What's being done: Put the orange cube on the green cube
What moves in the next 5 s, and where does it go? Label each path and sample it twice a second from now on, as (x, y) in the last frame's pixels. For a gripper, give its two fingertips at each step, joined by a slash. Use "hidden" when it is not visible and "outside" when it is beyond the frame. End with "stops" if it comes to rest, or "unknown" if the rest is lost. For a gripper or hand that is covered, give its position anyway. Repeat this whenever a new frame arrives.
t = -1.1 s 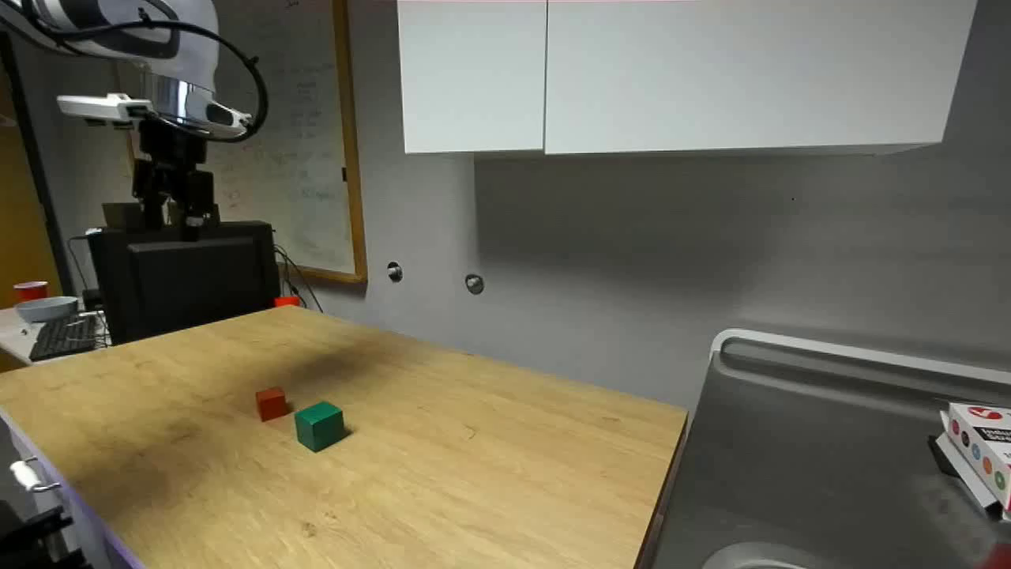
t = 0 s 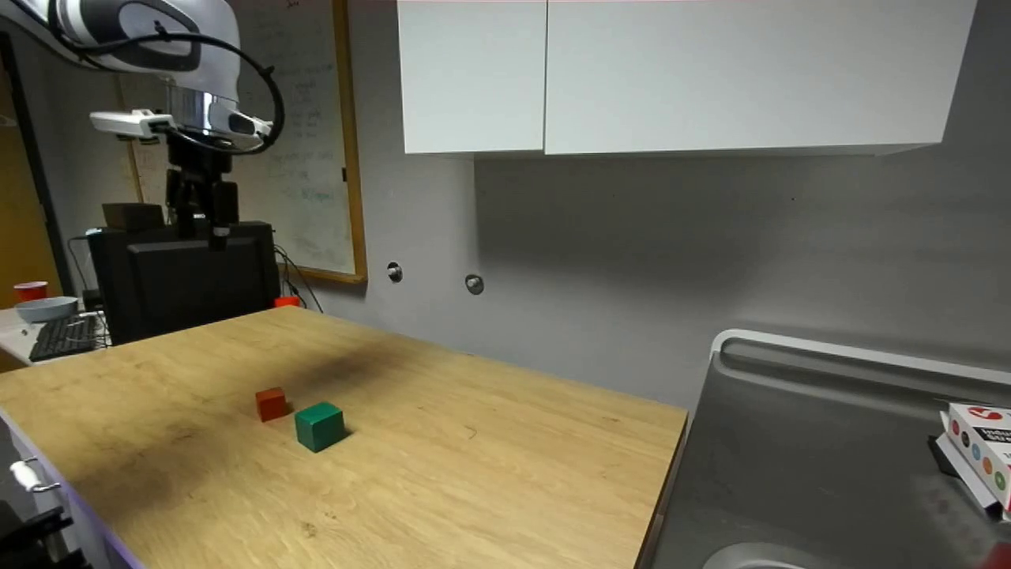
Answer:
orange cube: (272, 405) (272, 405) (272, 405) (272, 405) (272, 405) (287, 391) (305, 374) (323, 358) (331, 368) (328, 383) (319, 393)
gripper: (217, 251)/(188, 239) (265, 293)/(243, 277) (270, 352)/(253, 330) (254, 400)/(244, 373) (265, 421)/(254, 395) (275, 425)/(267, 408) (291, 405)/(284, 395) (329, 372)/(321, 362) (342, 381)/(336, 370) (334, 400)/(330, 388) (322, 412)/(319, 399)

